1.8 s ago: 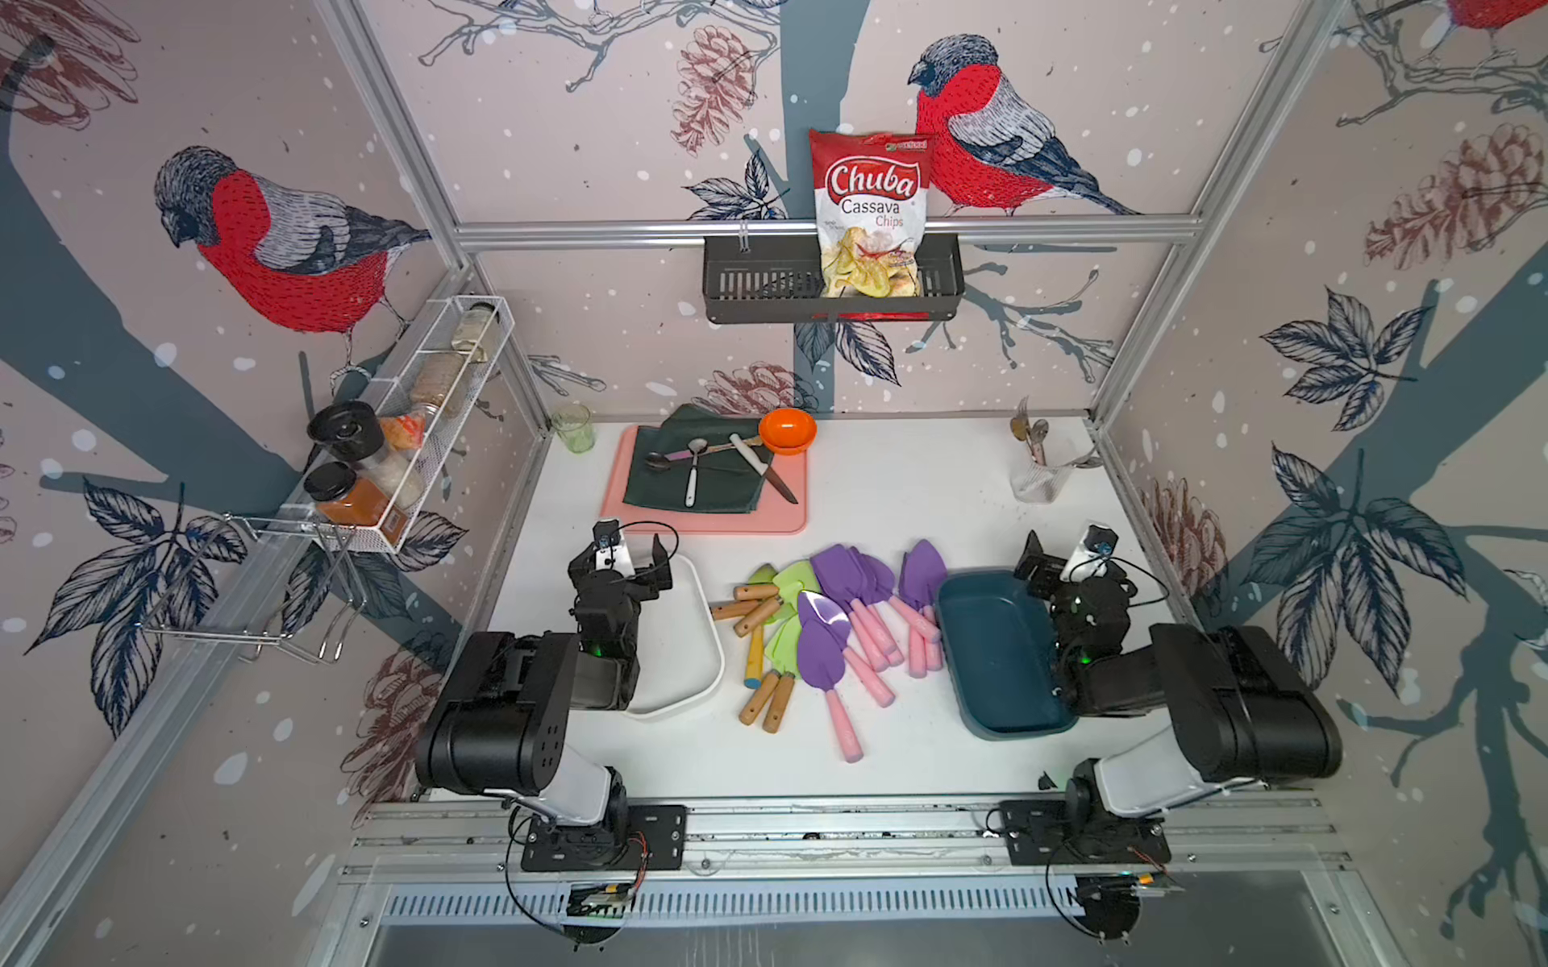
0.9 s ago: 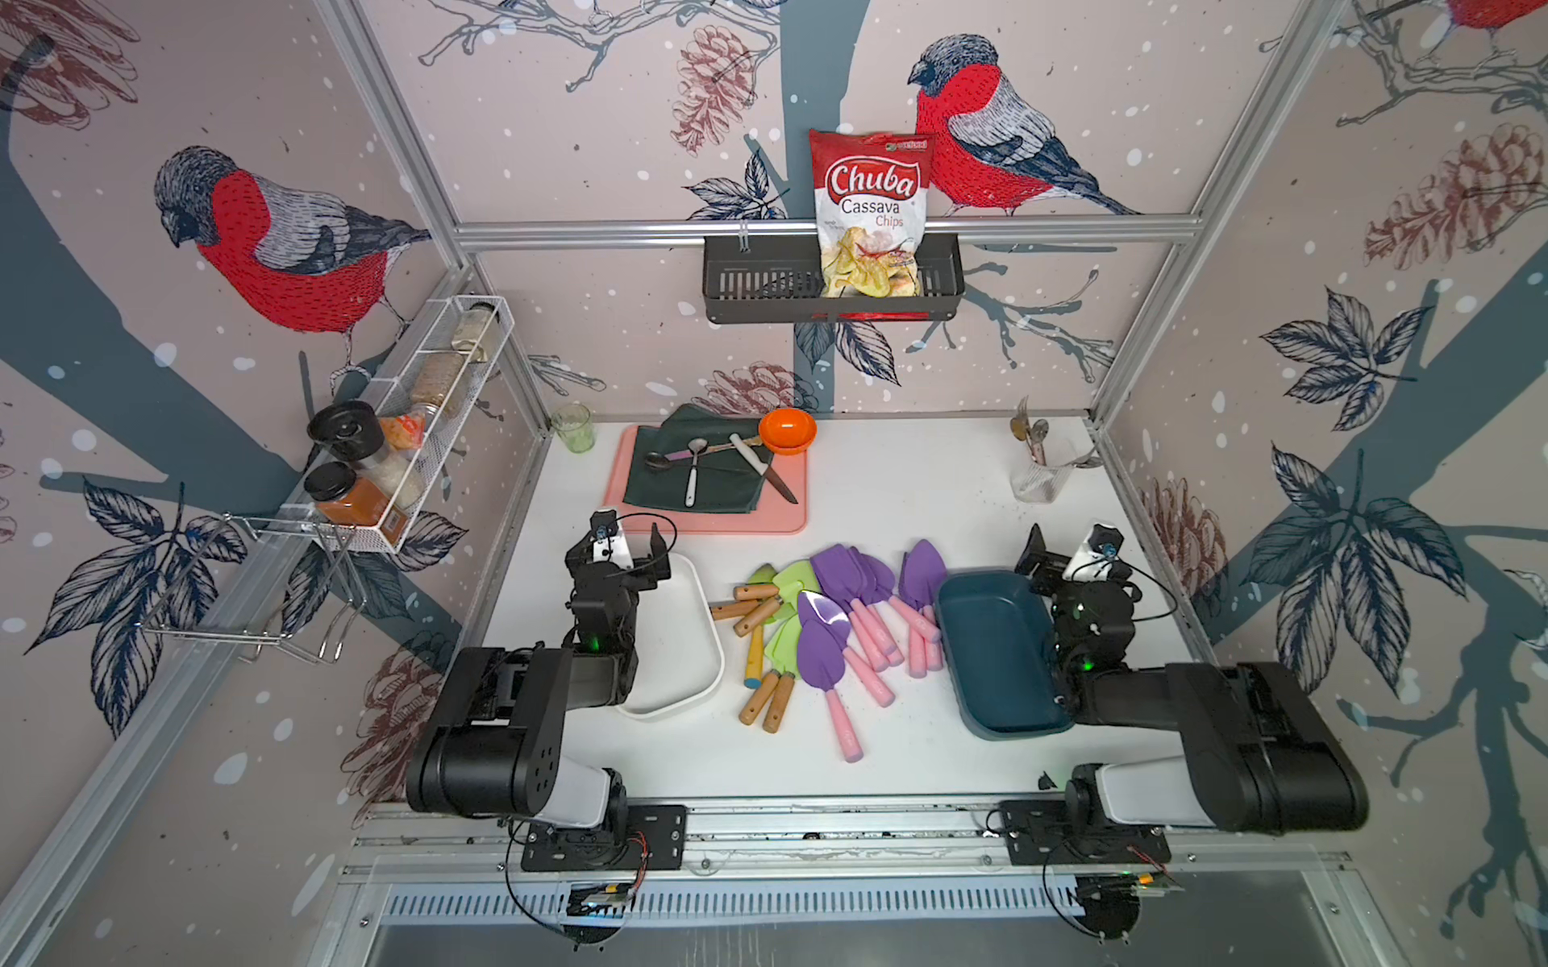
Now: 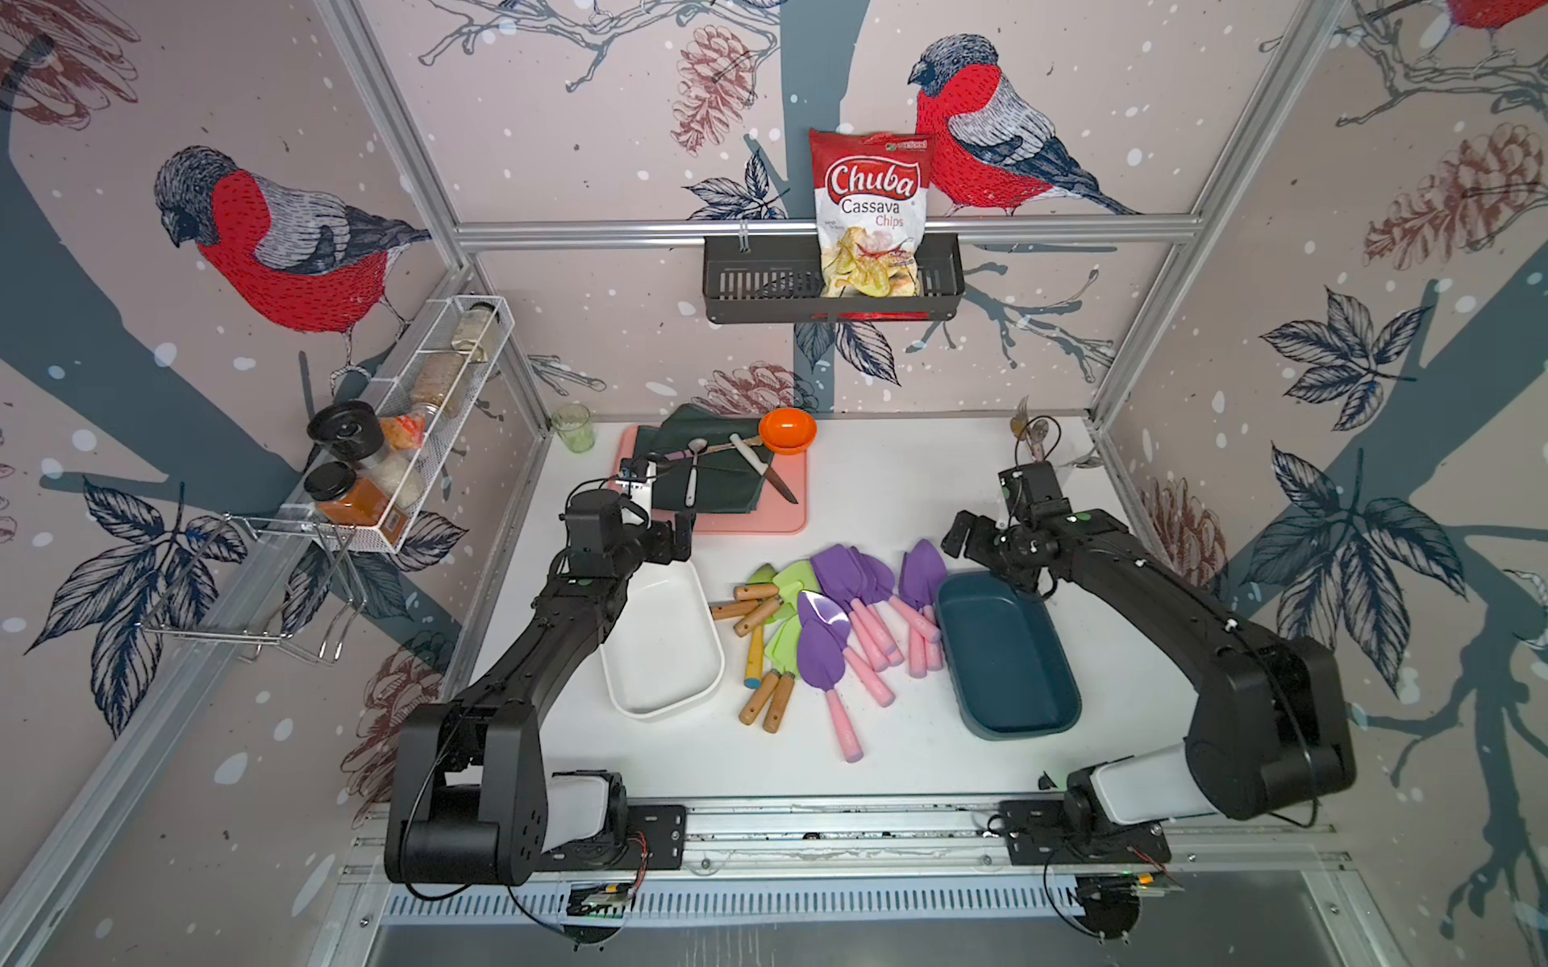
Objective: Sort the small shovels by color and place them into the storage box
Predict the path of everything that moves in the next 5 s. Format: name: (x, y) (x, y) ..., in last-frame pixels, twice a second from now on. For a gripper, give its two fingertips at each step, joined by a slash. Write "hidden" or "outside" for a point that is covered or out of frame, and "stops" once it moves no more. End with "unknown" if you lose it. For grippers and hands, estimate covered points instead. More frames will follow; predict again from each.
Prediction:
dark teal storage box: (1004, 650) (1013, 638) (1018, 604) stops
pointed purple shovel, pink handle: (890, 595) (890, 595) (890, 595) (890, 595) (890, 595) (894, 591) (903, 559) (1003, 557) (1011, 575) (988, 593) (978, 595)
robot's left gripper: (638, 507)/(693, 514) (640, 518)/(694, 525) (643, 512)/(696, 522) (652, 522)/(704, 538) (655, 536)/(706, 553) (658, 540)/(708, 556) (677, 528)/(722, 550) (729, 523)/(765, 559) stops
robot's right gripper: (942, 546)/(994, 572) (970, 530)/(1010, 568) (973, 486)/(1016, 505) (895, 579)/(921, 566) (887, 603)/(903, 592) (893, 610)/(901, 605) (901, 582)/(911, 578) (999, 572)/(1010, 575) (1022, 620)/(1033, 625) (980, 614)/(991, 617) (963, 615)/(982, 618)

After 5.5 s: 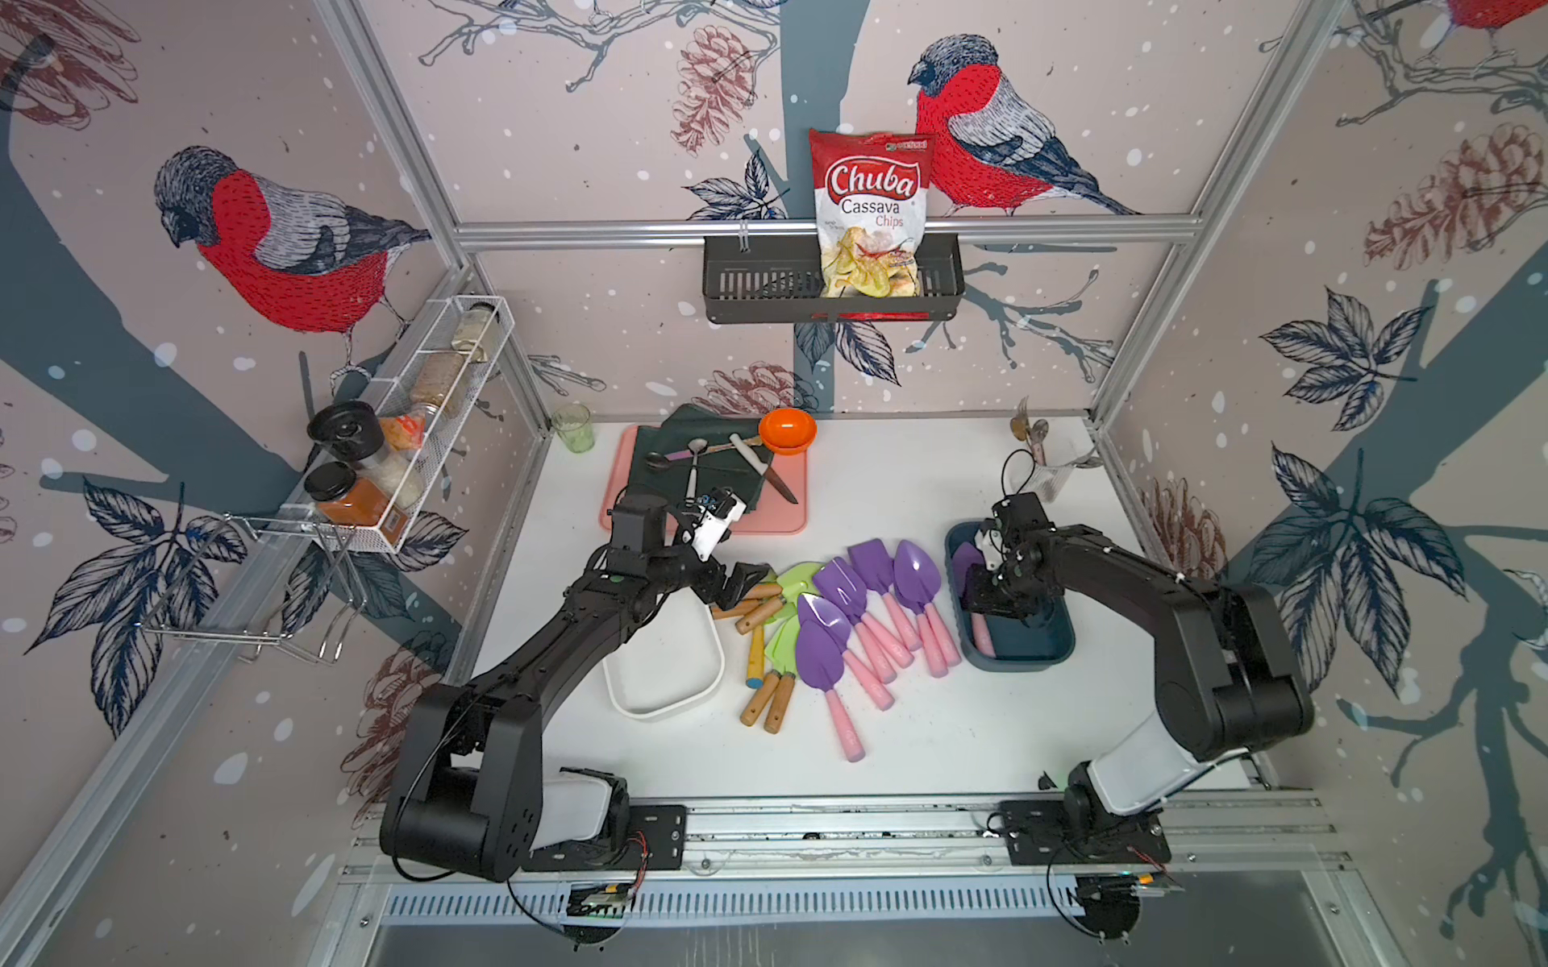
square purple shovel, pink handle: (883, 592) (883, 592) (883, 592) (883, 589) (885, 585) (895, 551) (869, 521) (850, 499) (845, 489) (851, 492) (859, 496)
robot's left gripper: (730, 534)/(766, 570) (729, 540)/(765, 575) (727, 544)/(764, 579) (727, 545)/(764, 581) (726, 546)/(763, 581) (729, 536)/(767, 568) (775, 450)/(802, 459) (803, 457)/(831, 463) (823, 458)/(827, 458) (828, 458)/(832, 458) (837, 456)/(840, 457)
robot's right gripper: (961, 605)/(984, 608) (903, 562)/(926, 558) (887, 591)/(905, 585) (877, 601)/(891, 597) (878, 598)/(887, 595) (886, 566)/(895, 564) (861, 537)/(871, 532) (846, 520)/(856, 514) (840, 513)/(851, 507) (852, 514)/(882, 500) (859, 520)/(879, 512)

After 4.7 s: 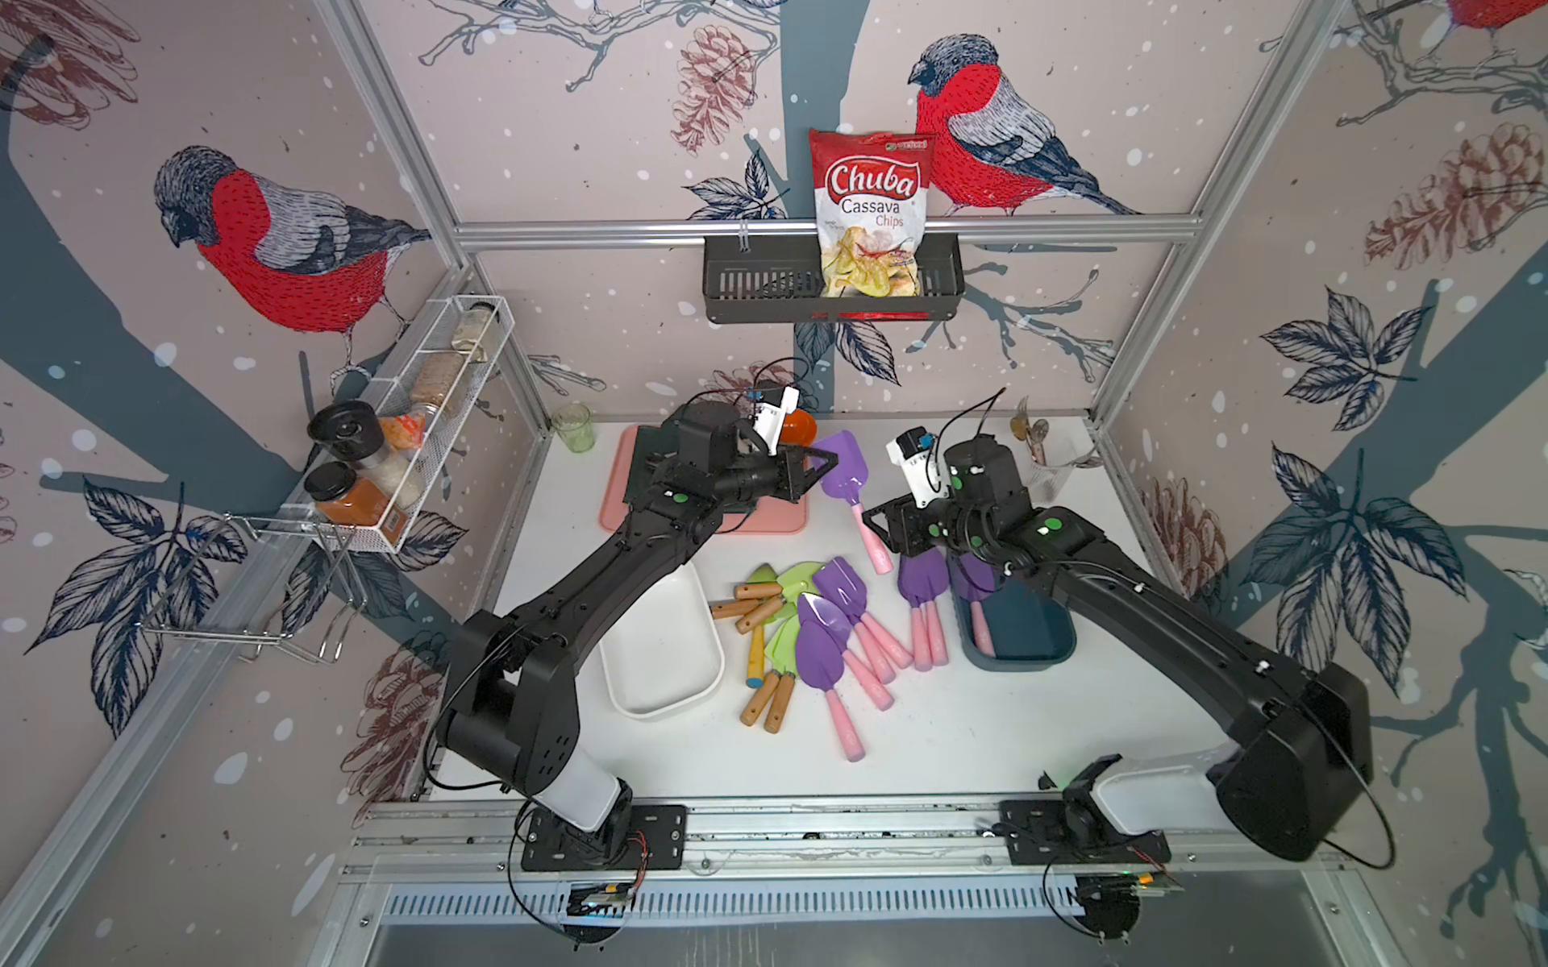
square purple shovel, pink handle: (856, 496) (861, 496) (909, 481) (1011, 546) (1018, 580) (1016, 594) stops
robot's left gripper: (833, 458)/(836, 458) (837, 457)/(841, 458) (822, 454)/(847, 458) (788, 482)/(820, 492) (782, 492)/(814, 503) (781, 493)/(814, 504) (779, 492)/(813, 503) (779, 491)/(812, 502) (779, 492)/(812, 503) (779, 492)/(812, 504) (757, 498)/(791, 511)
robot's right gripper: (864, 517)/(887, 508) (856, 518)/(868, 513) (910, 504)/(918, 502) (1010, 565)/(1019, 566) (1016, 595)/(1025, 596) (1014, 607)/(1024, 609) (1009, 605)/(1028, 609) (1009, 599)/(1030, 601) (1010, 607)/(1024, 607) (1010, 594)/(1036, 592) (895, 570)/(922, 560)

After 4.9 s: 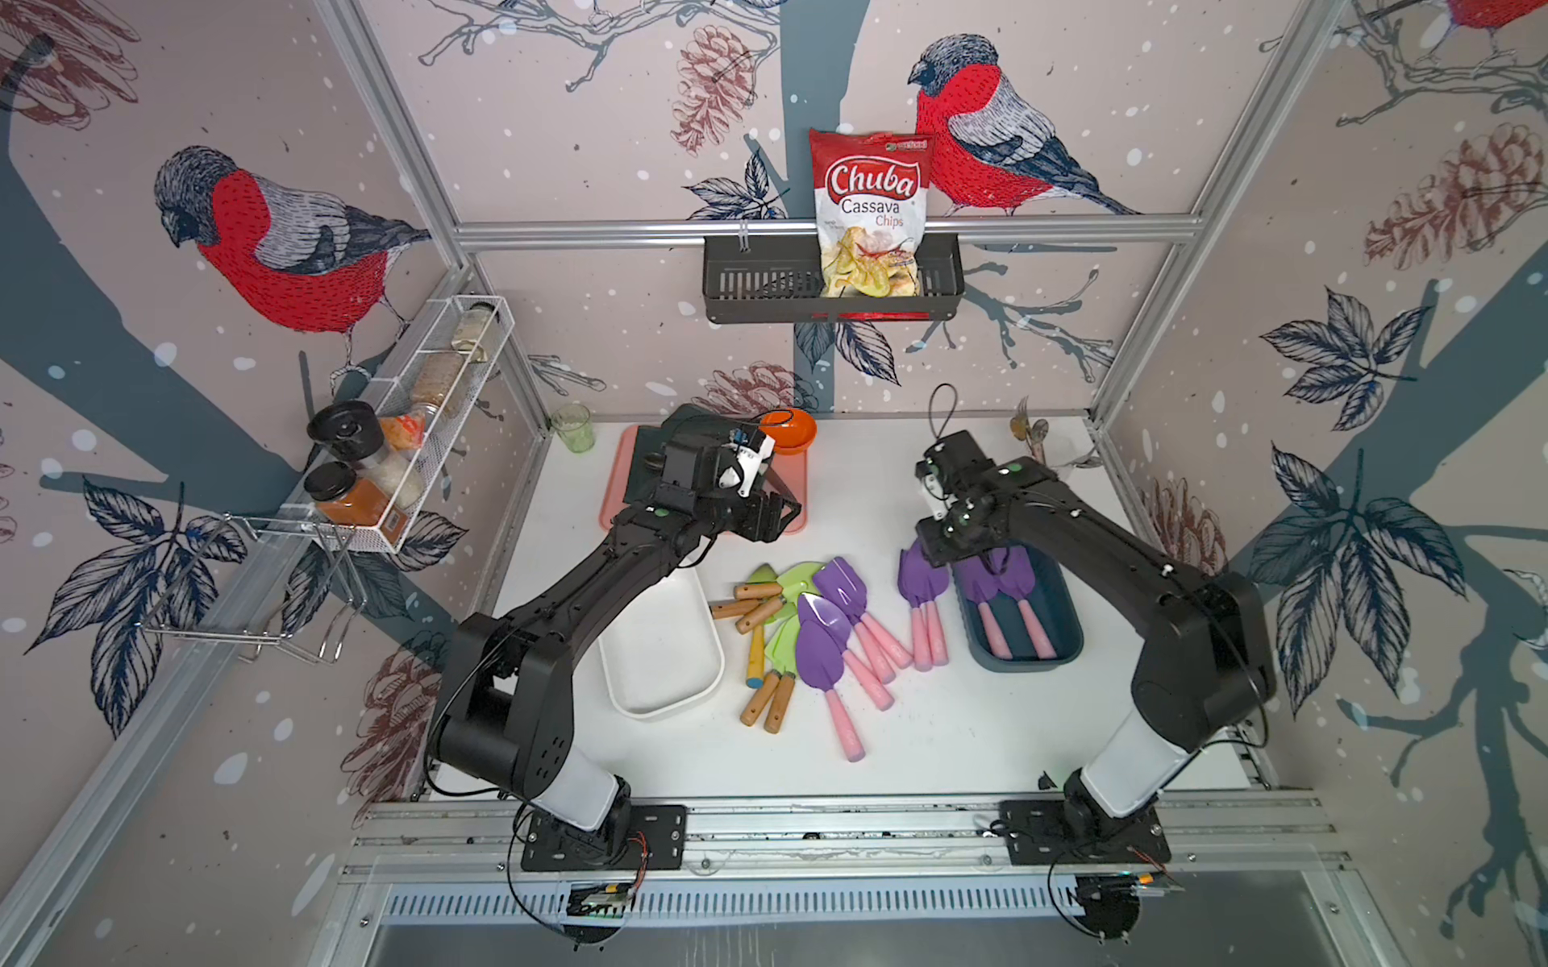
square purple shovel, pink handle: (861, 609) (861, 609) (857, 613) (854, 619) (854, 619) (867, 612) (874, 544) (872, 460) (855, 433) stops
robot's left gripper: (764, 494)/(798, 508) (741, 523)/(775, 538) (735, 525)/(769, 540) (731, 529)/(765, 544) (731, 531)/(765, 544) (732, 530)/(766, 544) (749, 513)/(778, 526) (799, 494)/(820, 512) (814, 497)/(829, 510) stops
robot's right gripper: (921, 557)/(948, 548) (861, 603)/(885, 593) (869, 618)/(891, 610) (868, 623)/(890, 614) (866, 645)/(888, 636) (876, 648)/(889, 643) (874, 592)/(886, 590) (851, 485)/(859, 489) (825, 469)/(832, 473) (817, 463)/(831, 471) (831, 440)/(840, 449)

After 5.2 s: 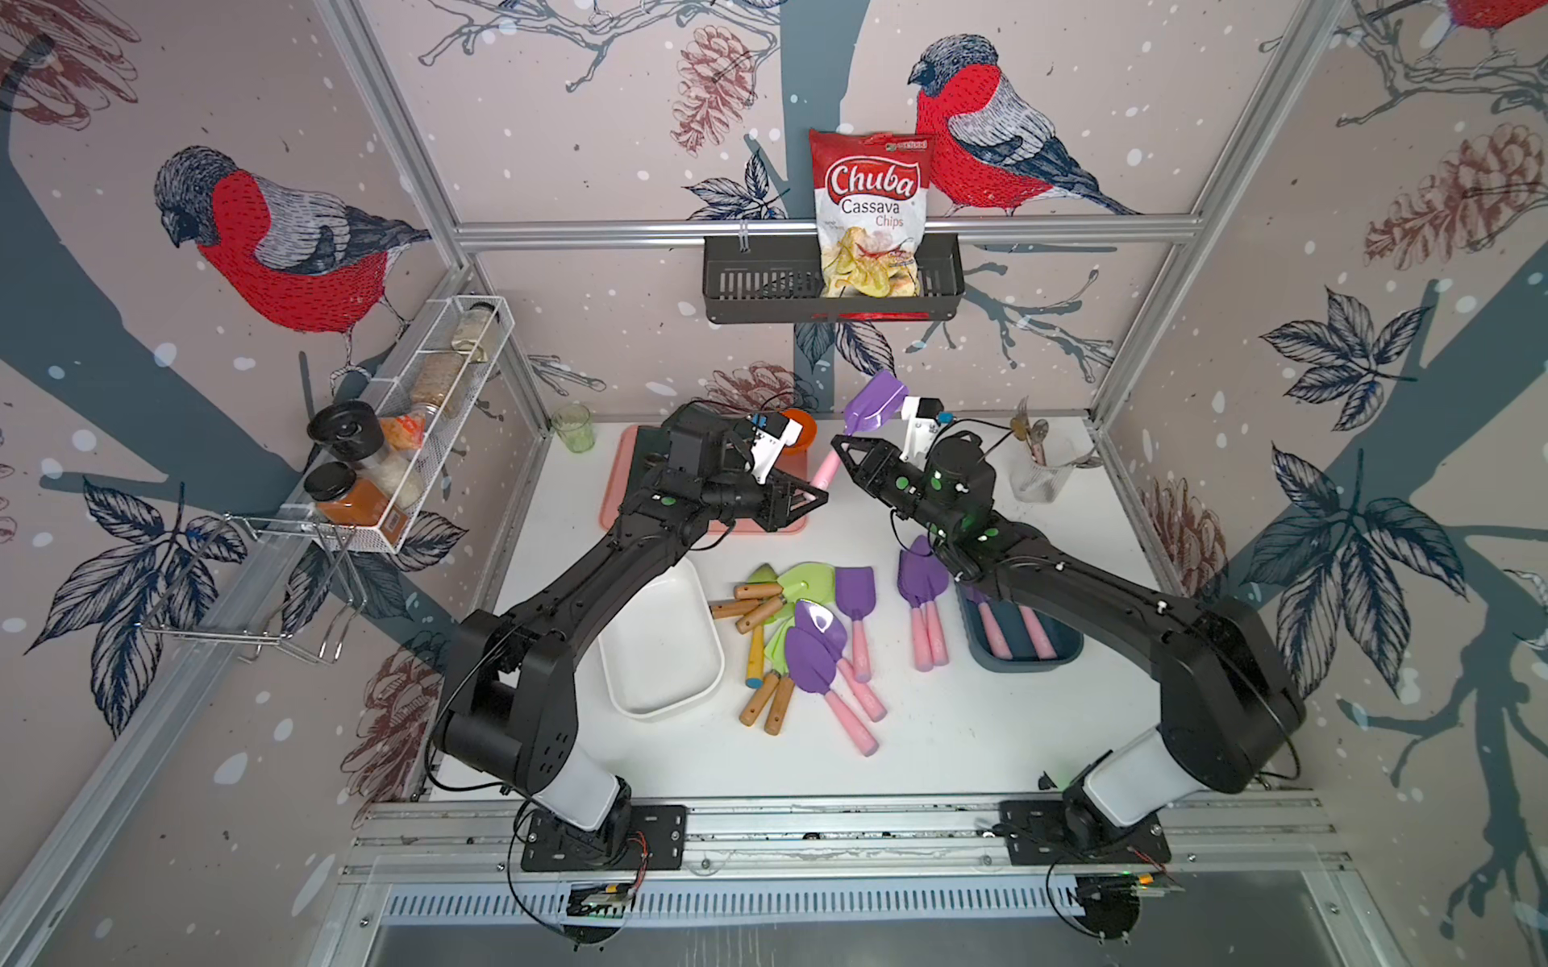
square purple shovel, pink handle: (854, 433) (930, 494) (987, 554) (1005, 588) (1002, 597) stops
square purple shovel, pink handle: (856, 616) (856, 616) (856, 616) (856, 616) (856, 616) (856, 616) (856, 616) (857, 617) (862, 613) (896, 597) (979, 581)
robot's left gripper: (818, 491)/(826, 496) (805, 486)/(828, 501) (795, 497)/(821, 516) (793, 502)/(820, 521) (791, 503)/(817, 523) (790, 506)/(816, 526) (759, 517)/(788, 535) (750, 520)/(780, 537) (750, 521)/(780, 537) (756, 515)/(785, 530) (779, 515)/(806, 534)
robot's right gripper: (834, 440)/(839, 444) (903, 461)/(911, 464) (988, 592)/(998, 594) (1003, 600)/(1013, 601) (997, 610)/(1017, 611) (989, 583)/(1010, 584) (867, 601)/(888, 600) (847, 627)/(867, 628) (856, 634)/(862, 634) (875, 596)/(885, 596) (982, 590)/(992, 591)

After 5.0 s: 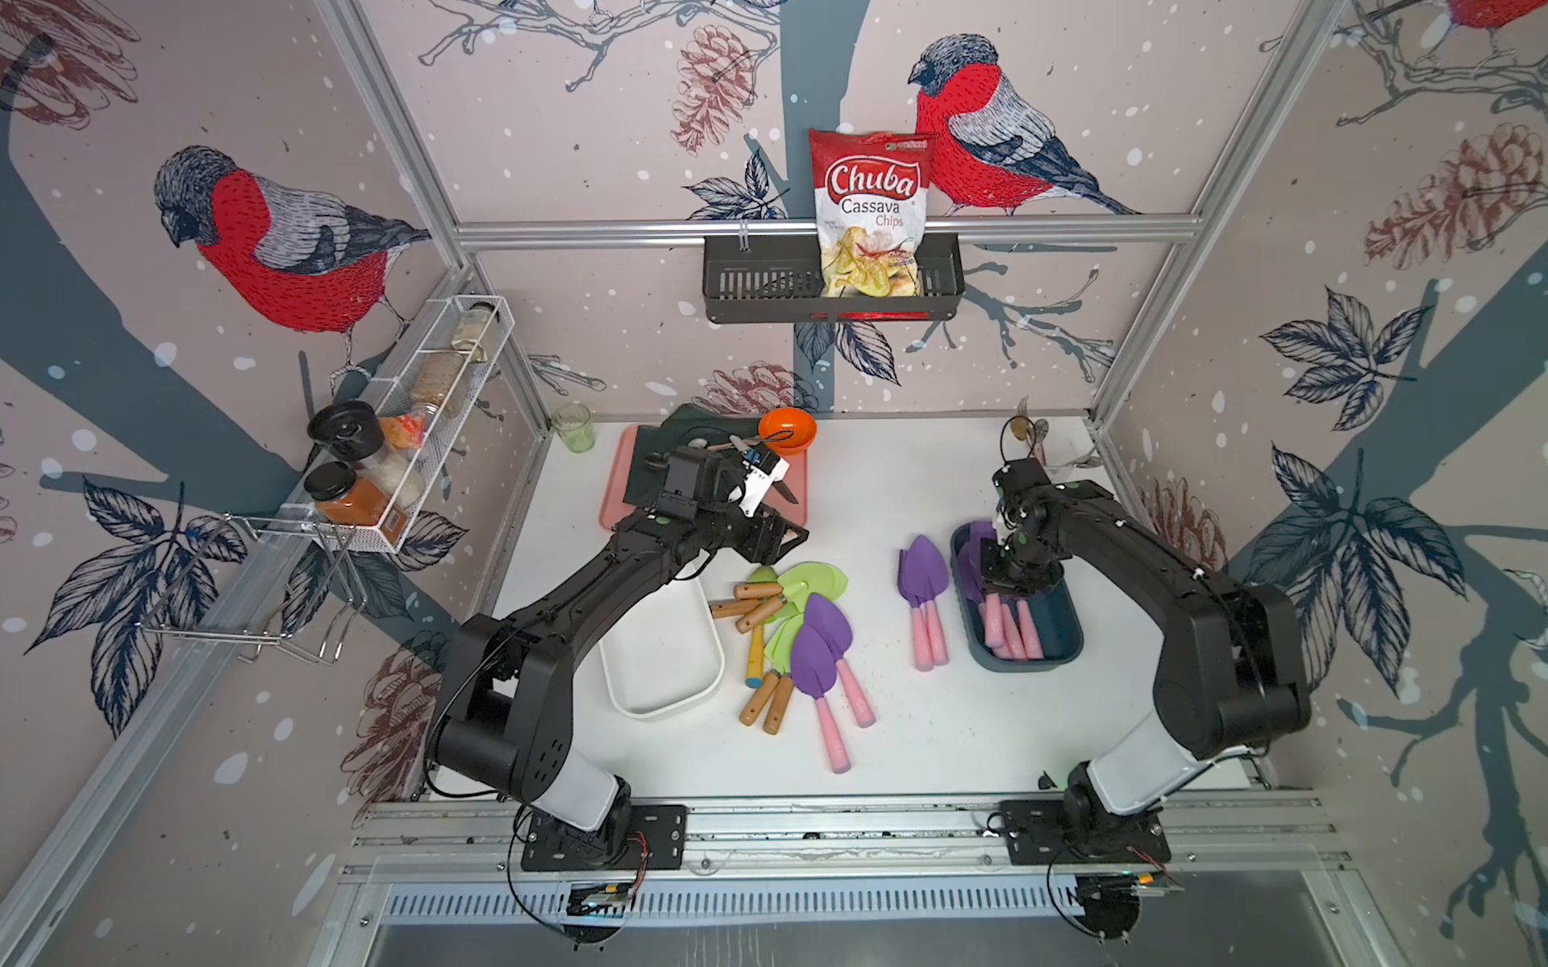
pointed purple shovel with white marking: (837, 653) (837, 653) (837, 653) (837, 653) (837, 653) (837, 653) (837, 653) (837, 653) (838, 653) (849, 650) (871, 641)
robot's left gripper: (778, 515)/(806, 535) (778, 517)/(805, 536) (778, 517)/(805, 536) (777, 518)/(805, 537) (777, 518)/(805, 537) (777, 519)/(805, 538) (777, 520)/(805, 538) (766, 526)/(794, 545) (739, 528)/(769, 545) stops
robot's right gripper: (985, 592)/(996, 594) (989, 605)/(999, 607) (974, 602)/(994, 606) (974, 611)/(989, 614) (1006, 605)/(1023, 611) (1000, 629)/(1004, 631) (997, 605)/(1014, 610) (913, 592)/(932, 592) (838, 664)/(863, 660) (851, 671)/(860, 670) (874, 649)/(884, 648)

